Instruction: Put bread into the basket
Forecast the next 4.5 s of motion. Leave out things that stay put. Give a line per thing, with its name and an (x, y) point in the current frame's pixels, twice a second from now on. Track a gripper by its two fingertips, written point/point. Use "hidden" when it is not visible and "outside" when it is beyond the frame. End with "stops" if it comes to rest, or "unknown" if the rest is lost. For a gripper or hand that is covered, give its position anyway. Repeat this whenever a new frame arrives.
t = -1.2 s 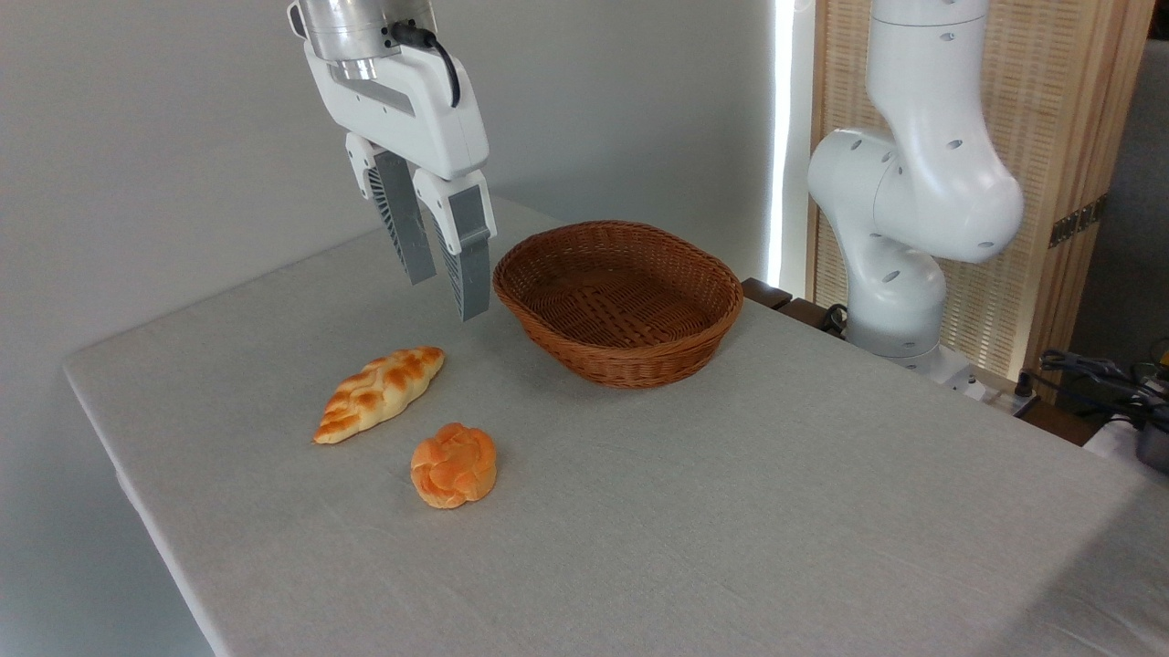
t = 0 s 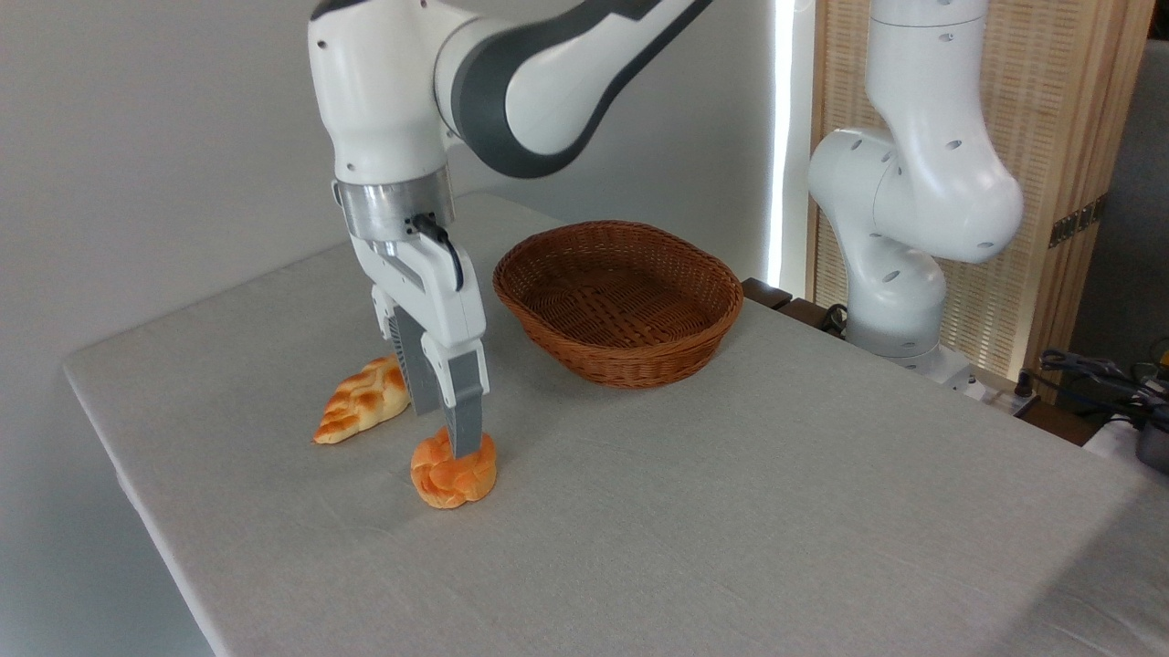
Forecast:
round orange bread roll: (453, 465) (449, 454) (453, 457) (451, 453) (528, 369) (604, 285) (644, 306) (655, 325) stops
robot gripper: (429, 411)/(466, 453) (440, 438)/(477, 485) (448, 448)/(470, 476) (449, 443)/(466, 467) (525, 361)/(539, 379) (600, 279)/(612, 291) (631, 276)/(648, 293) (561, 266)/(590, 291) (429, 237)/(475, 270) (415, 276)/(475, 314)

